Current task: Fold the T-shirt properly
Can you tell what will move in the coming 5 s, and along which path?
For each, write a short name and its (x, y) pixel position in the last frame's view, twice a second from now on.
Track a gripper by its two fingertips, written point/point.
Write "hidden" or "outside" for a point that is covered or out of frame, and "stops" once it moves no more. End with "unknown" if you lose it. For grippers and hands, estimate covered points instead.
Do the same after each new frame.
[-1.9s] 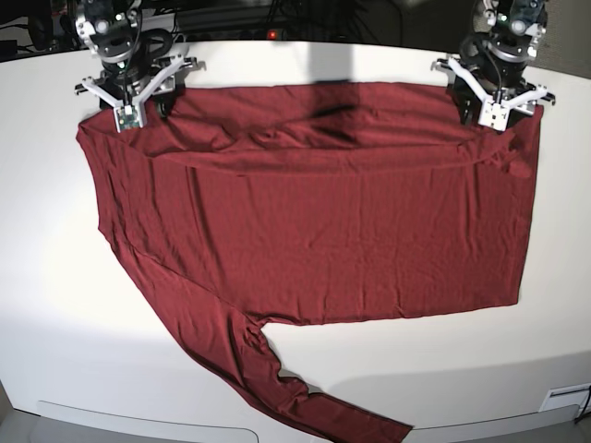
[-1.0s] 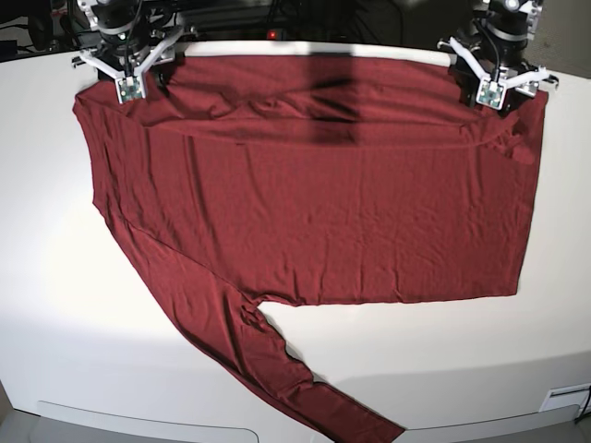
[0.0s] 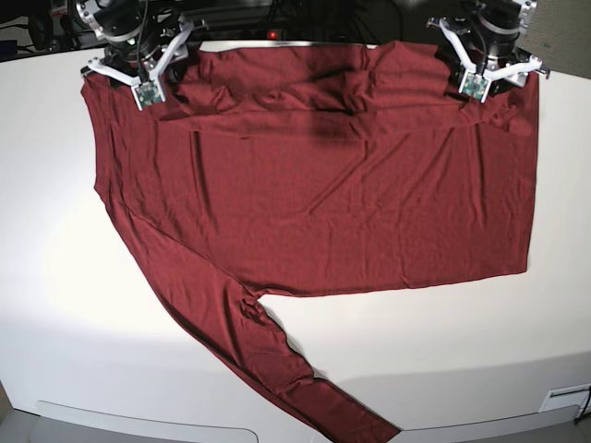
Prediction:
robot's left gripper: (479, 86)/(452, 72) (482, 90)/(455, 74) (519, 105)/(491, 92) (525, 121)/(498, 108) (537, 141)/(510, 127) (546, 207)/(517, 195) (549, 216)/(520, 206) (553, 216)/(511, 203) (535, 268)/(488, 260) (548, 332)/(498, 329) (536, 391)/(484, 386)
robot's right gripper: (180, 76)/(156, 87) (158, 66)/(136, 78) (142, 75)/(120, 88) (150, 101)/(127, 114) (152, 108)/(128, 122) (153, 158)/(128, 171) (164, 167)/(138, 179) (175, 173)/(143, 186) (189, 261)/(153, 269) (190, 330)/(152, 334) (195, 436)/(153, 437)

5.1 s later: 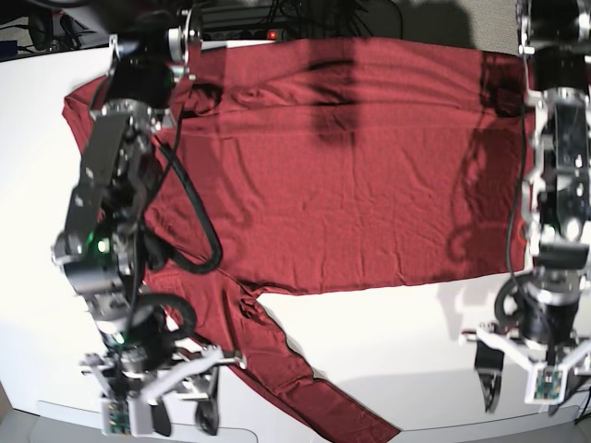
robot's left gripper: (540, 407)/(488, 403) (531, 390)/(492, 386) (531, 271)/(500, 269) (532, 291)/(500, 289) (515, 259)/(486, 255) (521, 265)/(493, 262) (508, 259)/(479, 256) (494, 259)/(492, 259) stops
robot's right gripper: (210, 441)/outside (247, 417)/(217, 422) (258, 392)/(229, 398) (259, 392)/(230, 398) (258, 387)/(230, 393) (258, 387)/(230, 393) (256, 381)/(228, 388) (257, 380)/(229, 386) (255, 336)/(230, 341) (269, 299)/(246, 311) (262, 283)/(258, 284)

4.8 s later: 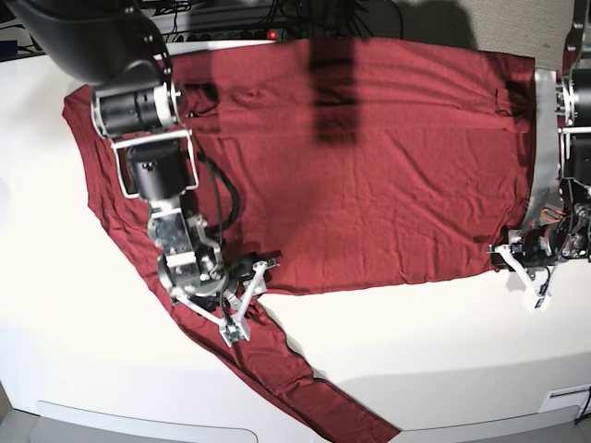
dark red long-sleeved T-shirt: (307, 184) (305, 185) (301, 198) (296, 206) (289, 191) (284, 178) (282, 172) (281, 165) (274, 162) (272, 162) (277, 164)
robot's left gripper: (493, 259)/(492, 258) (493, 259)/(492, 259) (500, 294)/(499, 294) (508, 292)/(507, 292) (505, 256)/(504, 255) (520, 196)/(519, 195) (508, 157)/(507, 157) (524, 155)/(512, 149) (530, 157)/(518, 151) (460, 184)/(447, 180) (474, 169)/(462, 165)
robot's right gripper: (269, 289)/(245, 300) (262, 289)/(260, 290) (233, 334)/(231, 335) (217, 323)/(215, 324) (214, 271)/(213, 271) (215, 213)/(214, 214) (217, 188)/(215, 189) (205, 158)/(181, 179) (182, 155)/(158, 176) (208, 165)/(184, 184) (233, 199)/(207, 221)

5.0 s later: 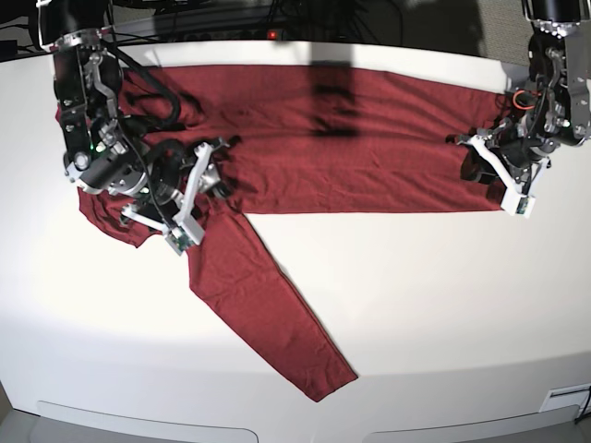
robot's left gripper: (474, 169)/(462, 165) (473, 170)/(461, 167) (473, 169)/(461, 166) (474, 172)/(462, 169) (485, 190)/(473, 186) (484, 276)/(472, 274) (387, 332)/(374, 326) (300, 334)/(288, 324) (317, 306)/(306, 298) (353, 286)/(343, 279) (465, 275)/(454, 271)
robot's right gripper: (233, 199)/(207, 221) (257, 308)/(228, 318) (265, 347)/(236, 349) (281, 294)/(253, 298) (380, 259)/(356, 273) (361, 224)/(338, 243) (282, 353)/(247, 369) (123, 315)/(91, 318) (88, 263)/(53, 268) (89, 256)/(51, 263) (96, 256)/(58, 265)

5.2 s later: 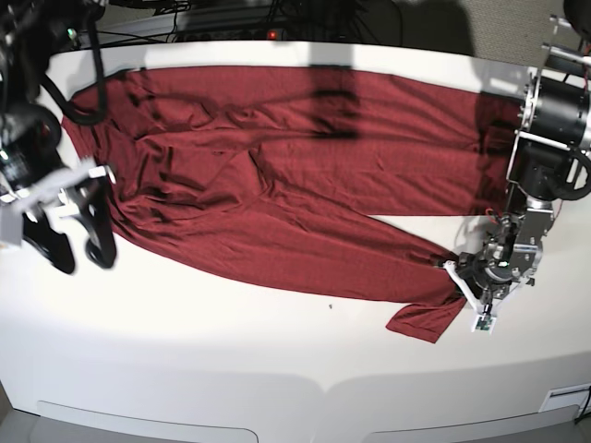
robot's left gripper: (463, 274)/(452, 271) (419, 279)/(408, 276) (420, 279)/(409, 276) (422, 280)/(411, 276) (436, 283)/(425, 279) (441, 335)/(429, 331) (408, 354)/(396, 348) (441, 288)/(430, 283) (460, 262)/(449, 259) (469, 261)/(457, 257) (462, 305)/(451, 301)
robot's right gripper: (106, 265)/(69, 275) (252, 298)/(226, 307) (260, 269)/(236, 275) (217, 254)/(216, 254) (179, 252)/(178, 253) (176, 253)/(175, 253) (178, 238)/(178, 238) (182, 220)/(181, 220) (182, 226)/(181, 226) (181, 232)/(181, 233) (181, 232)/(181, 233)

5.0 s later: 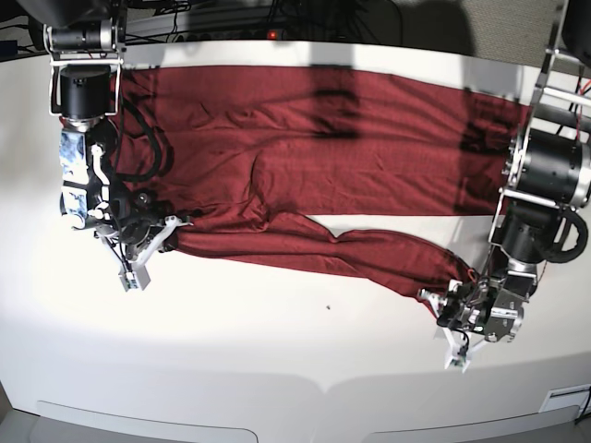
robot's left gripper: (462, 305)/(451, 301) (449, 284)/(438, 280) (433, 302)/(421, 298) (447, 297)/(436, 292) (457, 304)/(429, 291) (435, 308)/(401, 295) (415, 278)/(382, 263) (415, 292)/(382, 277) (414, 287)/(381, 272) (415, 287)/(409, 285) (415, 303)/(414, 302)
robot's right gripper: (181, 232)/(181, 233) (182, 231)/(181, 231) (187, 232)/(186, 232) (196, 233)/(195, 233) (196, 233)/(195, 233) (196, 233)/(195, 233) (197, 232)/(196, 232) (198, 232)/(197, 233) (197, 232)/(197, 233) (198, 232)/(197, 232) (188, 246)/(187, 247)

